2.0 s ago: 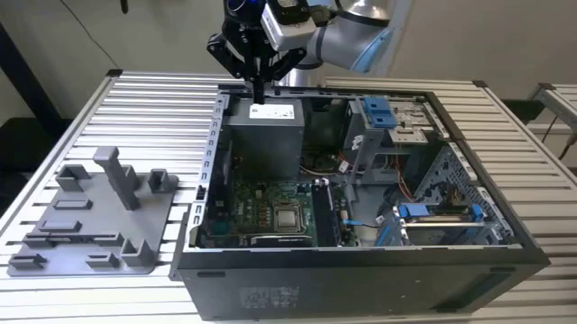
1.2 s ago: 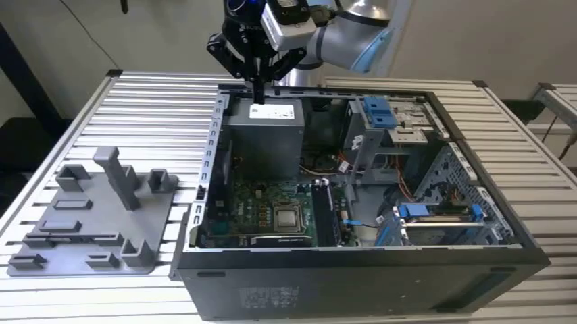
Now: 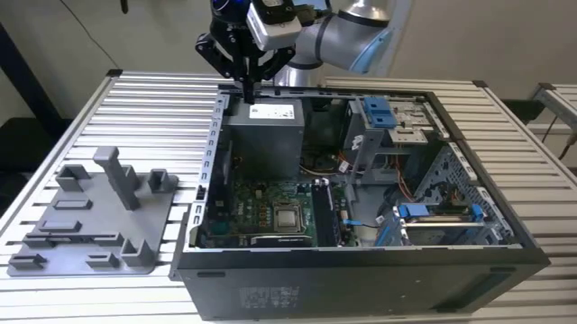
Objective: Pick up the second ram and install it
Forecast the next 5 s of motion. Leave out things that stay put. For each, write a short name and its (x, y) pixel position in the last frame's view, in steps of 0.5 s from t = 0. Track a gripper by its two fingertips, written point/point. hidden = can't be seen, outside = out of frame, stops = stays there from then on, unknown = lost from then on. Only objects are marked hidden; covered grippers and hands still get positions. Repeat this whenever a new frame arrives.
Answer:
gripper: (249, 100)/(249, 100) (245, 100)/(245, 100) (242, 100)/(241, 100) (239, 100)/(238, 100) (236, 100)/(236, 100) (234, 100)/(233, 100) (232, 100)/(231, 100) (228, 100)/(228, 100) (224, 100)/(224, 100) (219, 100)/(219, 100) (212, 100)/(212, 100)

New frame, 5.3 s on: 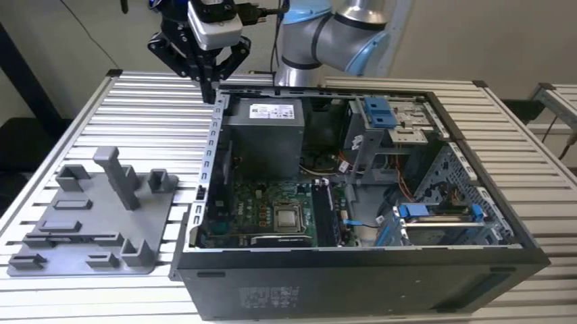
gripper: (208, 100)/(207, 100) (201, 100)/(201, 100) (193, 100)/(193, 100) (184, 100)/(183, 100) (174, 100)/(174, 100) (165, 101)/(165, 101) (156, 101)/(156, 101) (147, 101)/(147, 101) (137, 101)/(137, 101) (127, 101)/(127, 101) (117, 101)/(116, 101)

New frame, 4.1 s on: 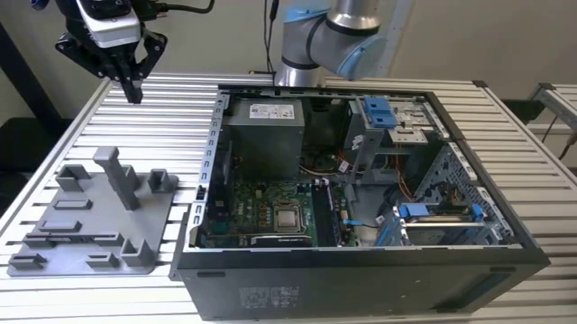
gripper: (135, 101)/(135, 101) (125, 101)/(125, 101) (114, 101)/(114, 101) (103, 101)/(103, 101) (92, 102)/(91, 102) (80, 102)/(80, 102) (69, 102)/(69, 102) (66, 102)/(65, 102) (65, 103)/(64, 103) (62, 105)/(61, 105) (58, 109)/(57, 109)

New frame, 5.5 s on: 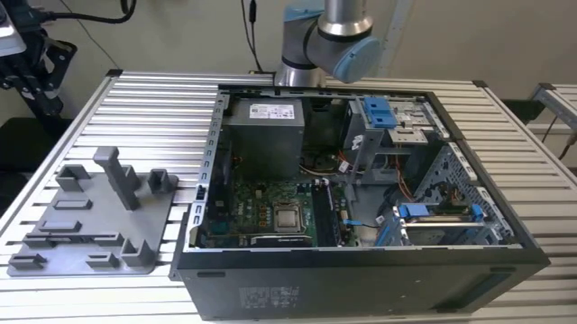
gripper: (55, 114)/(54, 114) (51, 121)/(50, 121) (47, 128)/(47, 128) (44, 135)/(43, 135) (42, 138)/(41, 138) stops

